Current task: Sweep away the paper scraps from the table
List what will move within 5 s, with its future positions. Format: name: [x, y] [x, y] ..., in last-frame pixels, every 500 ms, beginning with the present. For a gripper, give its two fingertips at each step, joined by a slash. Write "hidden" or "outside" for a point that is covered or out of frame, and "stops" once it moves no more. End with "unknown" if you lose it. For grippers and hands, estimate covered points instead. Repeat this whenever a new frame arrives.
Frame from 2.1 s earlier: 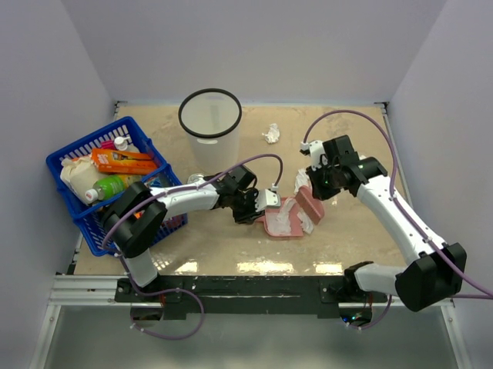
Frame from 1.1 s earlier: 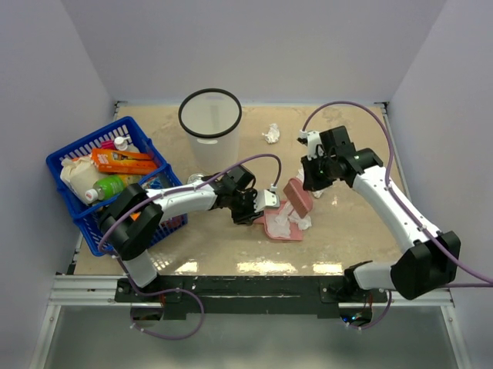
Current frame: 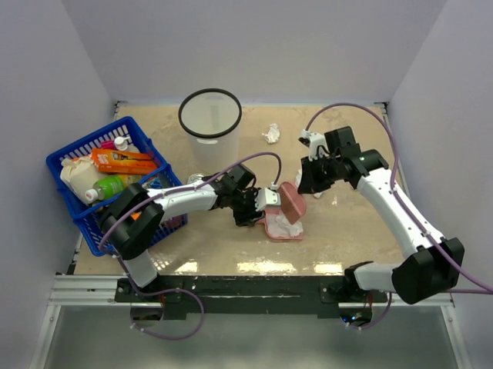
pink dustpan: [280, 221] [281, 221] [282, 222] [284, 218] [287, 188] [285, 147] [256, 109] [211, 91] [189, 83] [184, 77] [189, 48]
pink hand brush: [295, 199] [291, 187] [286, 170] [307, 143] [325, 146] [333, 151] [331, 155] [330, 159] [331, 161] [333, 162] [323, 148]
white paper scrap: [279, 223] [280, 222] [282, 220] [285, 216] [287, 187] [285, 146] [253, 107] [210, 91] [193, 88] [195, 90] hidden
white paper scrap: [291, 226] [289, 226] [290, 227] [292, 223] [295, 195] [295, 154] [265, 115] [221, 97] [200, 92] [198, 90] hidden
robot's left gripper: [253, 213]/[254, 225] [255, 216]/[256, 222] [256, 217]/[256, 224] [256, 215]/[257, 221] [259, 192]/[260, 199] [255, 153]/[257, 160] [224, 116]/[228, 123] [180, 105]/[186, 111] [158, 89]/[161, 97] [155, 78]/[156, 87] [152, 66]/[154, 75]
robot's right gripper: [300, 190]/[301, 190] [299, 185]/[300, 185] [294, 166]/[295, 165] [312, 137]/[313, 137] [338, 133]/[339, 133] [338, 146]/[339, 146] [336, 149]/[338, 149] [334, 155]/[336, 155] [336, 156]/[337, 156] [338, 157]/[339, 157] [333, 155]/[334, 156]

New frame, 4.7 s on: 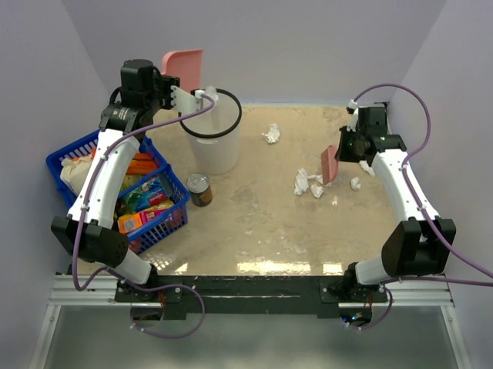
pink dustpan: [183, 72] [197, 41] [259, 158] [248, 190] [245, 206] [254, 202] [262, 198] [267, 195] [264, 197] [262, 199] [266, 201]
pink hand brush: [333, 162] [314, 138] [270, 104] [285, 132] [300, 135] [316, 140] [308, 152] [292, 161] [313, 148] [336, 169] [330, 180]
white paper scrap: [301, 181] [301, 181] [301, 181] [302, 182] [302, 182] [302, 182] [303, 183] [299, 191] stops
white paper scrap: [271, 134] [271, 134] [272, 135] [284, 160] [291, 173] [290, 173] [290, 173] [273, 184] [269, 192] [267, 194] [271, 196]
robot's left gripper: [154, 74]/[154, 82] [159, 48]/[164, 58] [227, 154]/[227, 163] [220, 193]/[220, 201] [219, 201]/[220, 208] [229, 201]/[231, 207] [237, 198]/[239, 204] [243, 195]/[245, 201] [240, 195]/[242, 201] [237, 197]/[238, 203] [241, 199]/[243, 205]
robot's right gripper: [337, 157]/[339, 157] [323, 134]/[324, 134] [276, 99]/[276, 99] [283, 119]/[284, 119] [306, 131]/[307, 131] [322, 137]/[323, 137] [313, 149]/[314, 148] [290, 161]/[291, 161] [313, 143]/[315, 143] [336, 160]/[337, 159] [332, 170]/[333, 169]

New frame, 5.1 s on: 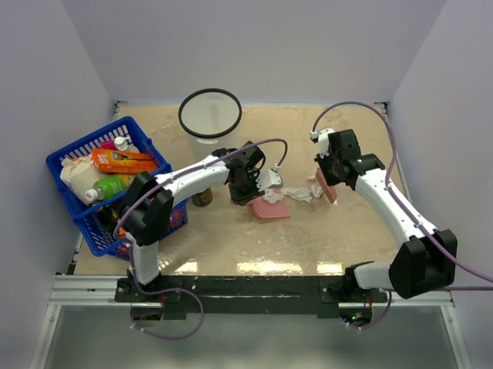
pink dustpan: [267, 202] [272, 200] [272, 200] [271, 201] [277, 192] [289, 174] [265, 135] [214, 89] [188, 91] [190, 76] [222, 83]
pink hand brush: [328, 183] [292, 194] [298, 183] [308, 169] [320, 164] [335, 154] [335, 156] [328, 157] [327, 160] [329, 158] [335, 153]
white paper scrap: [297, 194] [271, 201] [274, 201] [274, 202] [280, 193] [293, 176] [270, 139] [221, 96] [198, 109] [202, 114] hidden
white paper scrap: [317, 191] [275, 196] [276, 198] [276, 198] [282, 189] [294, 171] [271, 134] [221, 90] hidden hidden hidden
white paper scrap: [318, 181] hidden hidden [296, 185] [309, 182] [325, 180] stops
white paper scrap: [273, 197] [267, 197] [267, 198] [266, 199] [271, 191] [282, 175] [258, 140] [211, 99] [194, 111] [196, 111] hidden
robot's left gripper: [243, 198]/[244, 205] [247, 198]/[248, 204] [245, 199]/[247, 206] [242, 201]/[244, 207] [246, 197]/[247, 204] [259, 180]/[260, 186] [241, 130]/[244, 136] [188, 105]/[193, 112] [154, 96]/[157, 104] [155, 77]/[154, 85] [201, 66]/[202, 75]
robot's right gripper: [328, 178]/[329, 177] [293, 184]/[293, 183] [300, 179]/[301, 179] [304, 164]/[305, 163] [337, 160]/[338, 160] [342, 147]/[343, 147] [338, 153]/[339, 153] [334, 153]/[335, 153] [332, 158]/[333, 158] [335, 156]/[336, 156] [339, 143]/[340, 143]

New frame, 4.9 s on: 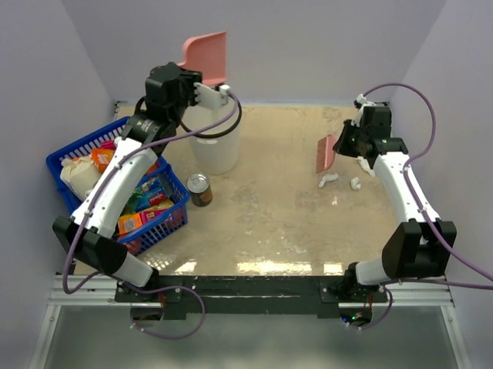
pink dustpan: [204, 62] [277, 147] [280, 200] [279, 207] [280, 206] [277, 202] [273, 197] [272, 192] [272, 194] [268, 206] [275, 211]
pink hand brush: [329, 152] [355, 153] [368, 156] [373, 161] [372, 167] [353, 164] [334, 158] [312, 160] [308, 172] [357, 176] [333, 189]
white paper scrap: [329, 179] [329, 179] [329, 179] [329, 179] [329, 179] [301, 195] [276, 206] [275, 201] [276, 205] [270, 216] [276, 222]
white paper scrap: [355, 184] [355, 184] [355, 184] [355, 184] [355, 184] [342, 192] [332, 198] [332, 198] [332, 198] [331, 198] [320, 198]
white paper scrap: [365, 165] [365, 165] [365, 165] [365, 165] hidden hidden [301, 176] [294, 180] [275, 193] [272, 205] [279, 211]
robot's left gripper: [174, 64]/[175, 73] [263, 144]/[263, 152] [247, 210]/[248, 216] [253, 202]/[255, 214] [251, 204]/[252, 210] [249, 202]/[250, 208] [243, 199]/[245, 205] [241, 197]/[243, 203] [243, 196]/[244, 202] [238, 203]/[239, 209] [245, 208]/[245, 215]
robot's right gripper: [336, 148]/[337, 148] [361, 139]/[362, 139] [371, 144]/[372, 144] [372, 153]/[373, 152] [370, 158]/[371, 158] [334, 163]/[335, 162] [336, 150]/[337, 150] [306, 158]/[307, 157] [311, 160]/[312, 160] [360, 169]/[361, 169] [331, 184]/[332, 183]

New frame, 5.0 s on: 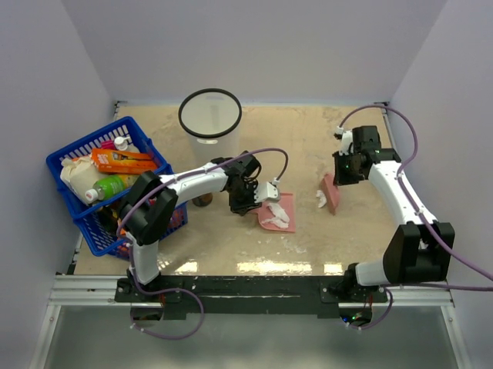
pink dustpan: [274, 211] [281, 208] [288, 197] [293, 154] [250, 102] [198, 76] [186, 70] [188, 71] [189, 71] [209, 58] [262, 115]
pink hand brush: [334, 190] [331, 180] [332, 168] [343, 148] [335, 157] [331, 162] [328, 161] [325, 158] [322, 155] [323, 155] [332, 149]
white paper scrap: [276, 222] [282, 220] [288, 210] [294, 169] [256, 119] [206, 92] [200, 96] [207, 108] [214, 121] hidden hidden
white paper scrap: [321, 198] [304, 198] [290, 190] [292, 146] [247, 97] [192, 71] [187, 75] [197, 87] [208, 99] hidden hidden
white paper scrap: [279, 211] [282, 208] [286, 198] [290, 157] [247, 109] [196, 84] [190, 87] [200, 99] [209, 111] hidden hidden
robot's left gripper: [244, 208]/[244, 215] [253, 206]/[254, 212] [256, 202]/[256, 208] [259, 164]/[260, 171] [218, 124]/[222, 131] [164, 99]/[171, 106] [135, 92]/[141, 99] [128, 75]/[131, 84] [148, 63]/[147, 72] [146, 52]/[148, 62] [238, 121]/[239, 130]
robot's right gripper: [335, 184]/[336, 183] [324, 182]/[325, 182] [338, 162]/[339, 161] [348, 142]/[349, 142] [341, 151]/[342, 151] [336, 158]/[337, 158] [330, 156]/[331, 156] [328, 148]/[329, 148] [330, 151]/[331, 151] [332, 152]/[333, 152] [339, 146]/[340, 146]

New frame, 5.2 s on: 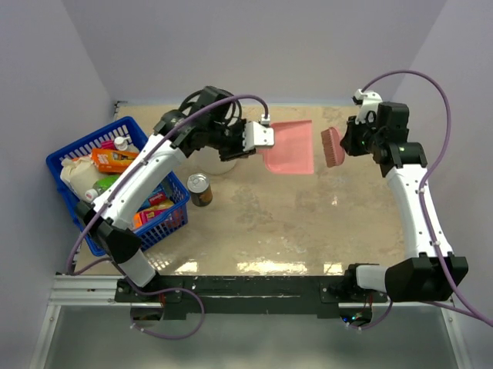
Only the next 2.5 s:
pink dustpan: [287, 148] [272, 201] [274, 209] stops
pink hand brush: [337, 146] hidden hidden hidden hidden [341, 210]
robot's left gripper: [248, 147]/[248, 156] [240, 197]/[240, 203] [246, 205]/[247, 212] [246, 202]/[248, 218] [251, 174]/[254, 200] [222, 158]/[234, 183]
robot's right gripper: [343, 143]/[344, 142] [358, 146]/[359, 145] [353, 173]/[353, 172] [344, 192]/[345, 191] [333, 215]/[346, 195] [346, 171]/[377, 162]

